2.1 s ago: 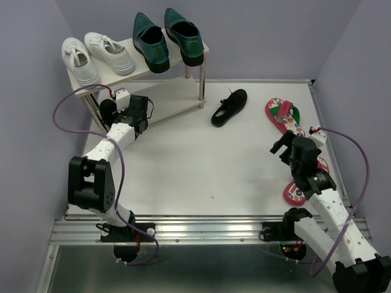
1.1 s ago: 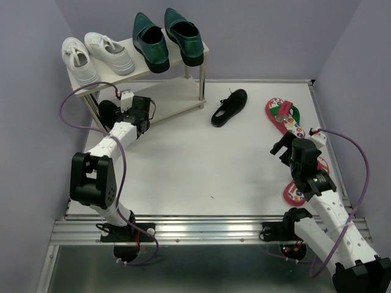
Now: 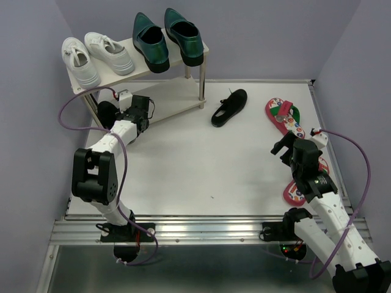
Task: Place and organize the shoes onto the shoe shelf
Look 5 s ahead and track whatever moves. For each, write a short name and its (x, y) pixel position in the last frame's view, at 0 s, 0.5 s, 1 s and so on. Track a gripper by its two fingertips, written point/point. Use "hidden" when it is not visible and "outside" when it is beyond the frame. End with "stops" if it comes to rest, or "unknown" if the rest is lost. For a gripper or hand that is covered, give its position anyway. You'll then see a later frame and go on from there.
black lace-up shoe: (117, 120) (117, 120) (125, 119) (129, 120) (128, 121) (125, 121) (122, 121) (119, 120) (117, 118) (117, 116) (119, 114)
robot's left gripper: (126, 127)/(126, 127) (125, 122)/(125, 122) (134, 122)/(134, 122) (130, 125)/(140, 125) (130, 127)/(141, 126) (123, 133)/(140, 127) (126, 139)/(139, 133) (127, 133)/(127, 133) (119, 127)/(120, 127) (122, 122)/(123, 122) (121, 119)/(121, 119)

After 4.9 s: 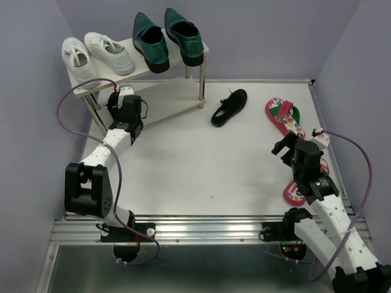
black lace-up shoe: (230, 107) (230, 107) (230, 107) (230, 107) (230, 107) (230, 107) (230, 107) (224, 112) (201, 140) (175, 144) (164, 140)
robot's left gripper: (122, 119)/(123, 119) (114, 126)/(127, 122) (112, 128)/(132, 122) (150, 131)/(171, 129) (205, 118)/(222, 125) (208, 107)/(223, 113) (212, 114)/(224, 120) (217, 123)/(217, 123) (195, 148)/(196, 148) (175, 152)/(176, 152) (161, 144)/(162, 144)

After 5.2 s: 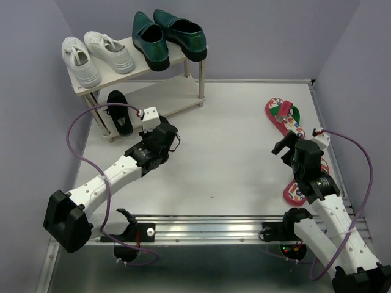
black lace-up shoe: (159, 139) (159, 137) (167, 147) (178, 152) (178, 153) (178, 153) (178, 153) (178, 153) (178, 153) (179, 152) (175, 146)
robot's left gripper: (153, 137)/(154, 137) (150, 123)/(151, 123) (171, 143)/(172, 143) (189, 162)/(197, 160) (191, 153)/(212, 151) (184, 124)/(207, 123) (174, 132)/(196, 130) (173, 156)/(193, 150) (179, 162)/(192, 158) (177, 164)/(192, 159) (181, 161)/(181, 161)

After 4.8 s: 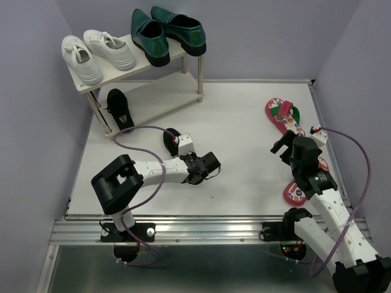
black lace-up shoe: (180, 152) (169, 137) (161, 129) (153, 115) (148, 109) (146, 109) (141, 106) stops
robot's left gripper: (185, 162)/(185, 162) (175, 149)/(175, 149) (163, 145)/(163, 145) (156, 129)/(156, 129) (153, 121)/(153, 121) (151, 118)/(151, 118) (145, 114)/(145, 114) (145, 112)/(145, 112) (143, 110)/(143, 110) (134, 110)/(151, 105) (145, 115)/(164, 110)

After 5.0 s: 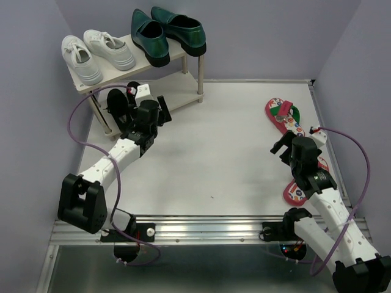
pink patterned flip-flop: (285, 119) (285, 119) (285, 119) (283, 120) (237, 142) (218, 153) (216, 155) (216, 155) (214, 151) (200, 126) (180, 114)
robot's left gripper: (145, 115)/(164, 110) (173, 137)/(192, 135) (179, 142)/(199, 142) (169, 139)/(189, 140) (155, 134)/(176, 132) (143, 131)/(165, 127) (144, 131)/(166, 127) (145, 130)/(167, 126) (143, 130)/(164, 125) (138, 130)/(160, 124) (132, 131)/(154, 124)
robot's right gripper: (276, 143)/(295, 155) (276, 134)/(296, 145) (279, 118)/(293, 127) (278, 116)/(278, 117) (233, 137)/(234, 137) (198, 149)/(215, 150) (222, 138)/(239, 137) (220, 153)/(227, 152) (221, 147)/(221, 147) (206, 125)/(206, 125) (187, 112)/(187, 112)

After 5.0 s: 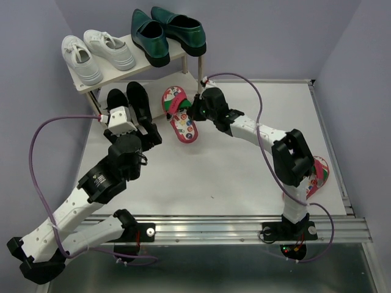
pink patterned flip-flop: (180, 114) (165, 98) stops
pink patterned flip-flop: (307, 181) (307, 181) (307, 181) (307, 181) (307, 181) (307, 181) (307, 181) (296, 177) (239, 164) (219, 161) (214, 161)
robot's left gripper: (132, 131)/(154, 124) (134, 131)/(156, 124) (136, 131)/(158, 124) (136, 132)/(158, 126) (141, 134)/(162, 129) (142, 134)/(164, 130) (150, 132)/(171, 129) (151, 133)/(172, 131) (142, 134)/(164, 130) stops
robot's right gripper: (186, 112)/(187, 112) (171, 98)/(171, 98) (161, 93)/(172, 94) (177, 100)/(191, 102) (250, 131)/(268, 143) (283, 167)/(297, 185) (294, 163)/(308, 180) (303, 161)/(303, 161) (227, 150)/(228, 150) (197, 153)/(215, 147) (217, 157)/(234, 154)

